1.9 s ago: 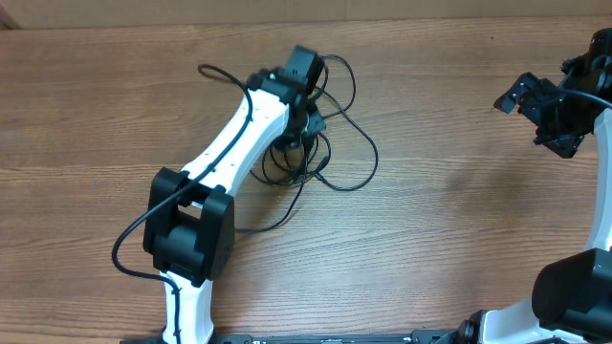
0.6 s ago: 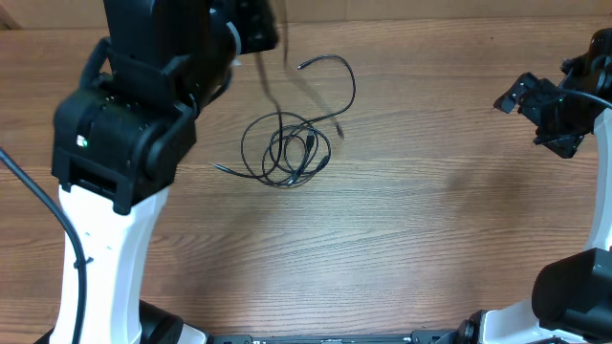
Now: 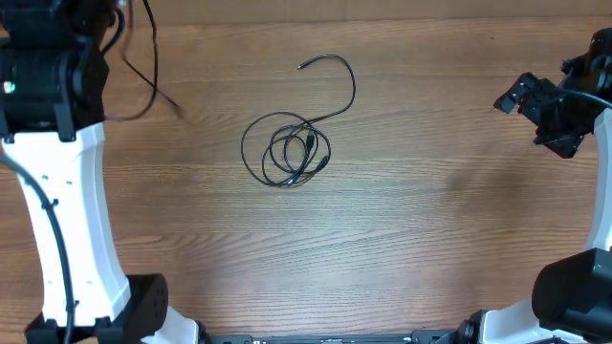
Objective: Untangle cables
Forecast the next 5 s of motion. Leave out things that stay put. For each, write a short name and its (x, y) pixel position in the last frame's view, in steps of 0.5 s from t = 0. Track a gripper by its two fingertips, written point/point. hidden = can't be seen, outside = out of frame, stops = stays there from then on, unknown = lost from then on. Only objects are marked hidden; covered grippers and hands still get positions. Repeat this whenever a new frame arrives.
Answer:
long black cable with silver plug: (140, 65) (110, 62) (81, 59) (59, 75) (57, 76) (57, 76) (57, 76) (57, 77) (61, 62) (75, 54) (83, 54)
robot's left gripper: outside outside outside (14, 57)/(46, 27) (41, 110)/(80, 86) (50, 139)/(87, 122) (53, 143)/(73, 135) (66, 143)/(68, 142) (98, 80)/(98, 80) (158, 34)/(164, 16) (138, 64)/(157, 34)

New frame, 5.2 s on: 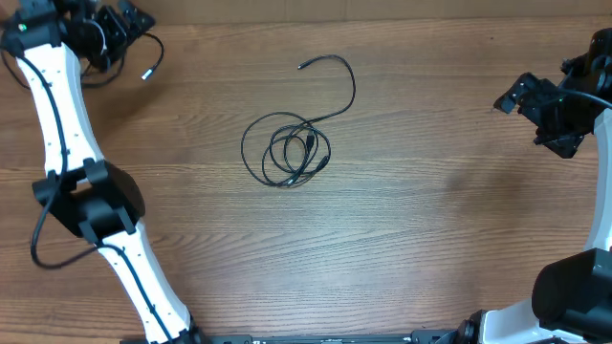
kinked black USB cable: (301, 127) (301, 127) (301, 127) (301, 127) (301, 127) (301, 126) (299, 125) (298, 123) (307, 97) (324, 93) (339, 66)
thin looped black cable: (295, 156) (295, 156) (295, 156) (295, 156) (295, 156) (295, 156) (295, 156) (295, 156) (301, 148) (319, 146) (327, 129)
robot's left gripper: (131, 44)/(159, 16) (244, 100)/(284, 89) (299, 106)/(341, 111) (284, 117)/(325, 127) (279, 134)/(310, 144) (284, 123)/(307, 130) (286, 122)/(305, 128) (292, 130)/(295, 131) (315, 75)/(315, 75) (331, 14)/(332, 14) outside

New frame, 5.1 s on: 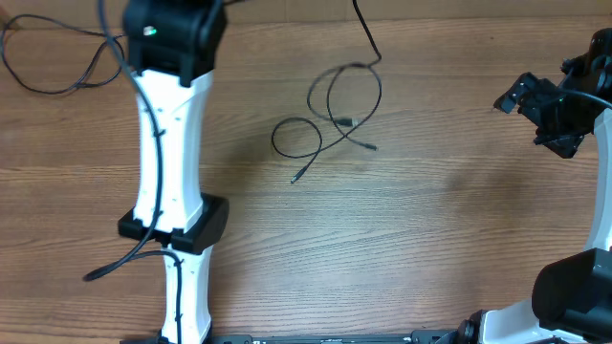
kinked black USB cable: (342, 59) (320, 81) (320, 65) (302, 93) (330, 46) (316, 63) (289, 65) (278, 52) (260, 82) (239, 96) (260, 115)
thin looped black cable: (328, 125) (308, 146) (307, 137) (295, 143) stops
robot's left gripper: outside outside outside outside outside outside outside outside (254, 22)/(254, 22) (199, 41)/(199, 41) (227, 83)/(227, 83)

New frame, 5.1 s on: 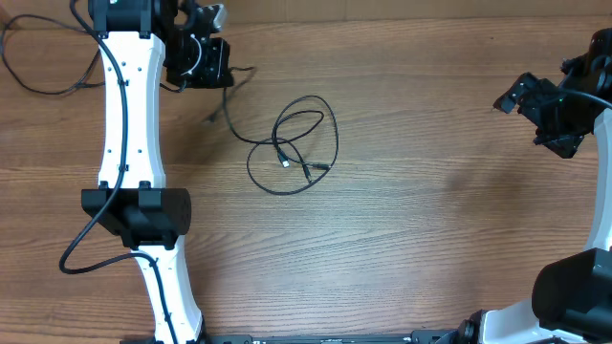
kinked black USB cable: (263, 118) (285, 124) (290, 132) (290, 132) (290, 132) (287, 122) (296, 97) (298, 92) (287, 105) (226, 111) (171, 136)
robot's left gripper: (235, 82)/(235, 82) (238, 114)/(254, 112) (229, 145)/(259, 141) (246, 171)/(269, 168) (259, 178)/(270, 177) (260, 176)/(261, 176) (279, 76)/(280, 76) (282, 56)/(282, 56) (267, 66)/(267, 66) (183, 78)/(184, 78) (143, 112)/(143, 112)

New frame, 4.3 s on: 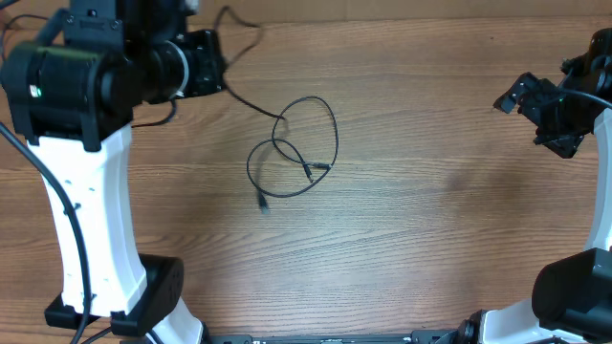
kinked black USB cable: (251, 99) (197, 124) (143, 147) (119, 160) (98, 174) (88, 182) (91, 183) (95, 183) (86, 164) (75, 141) (64, 144)
robot's left gripper: (225, 65)/(226, 65) (172, 103)/(172, 103) (107, 118)/(107, 118) (42, 147)/(42, 147) (33, 164)/(33, 164) (35, 179)/(77, 161) (94, 156)/(128, 142) (109, 203)/(134, 191) (115, 189)/(115, 188) (59, 140)/(59, 140) (25, 142)/(25, 142)

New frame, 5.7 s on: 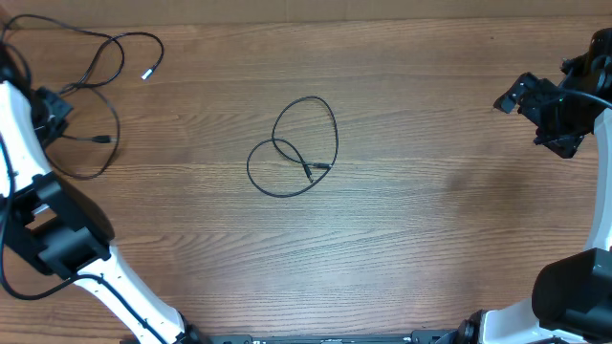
kinked black USB cable: (65, 129) (99, 118) (73, 132) (70, 154) stops
thin looped black cable: (294, 147) (294, 147) (294, 147) (294, 147) (294, 147) (294, 147) (294, 147) (294, 147) (301, 150) (314, 155) (325, 155)
robot's left gripper: (61, 133)/(61, 133) (97, 108)/(98, 108) (60, 133)/(60, 133) (47, 158)/(63, 137) (114, 121)/(145, 95) (233, 154)/(268, 147) (288, 174)/(315, 184) (295, 188)/(316, 202) (304, 195)/(304, 195) (333, 177)/(333, 177) (365, 148)/(365, 148)

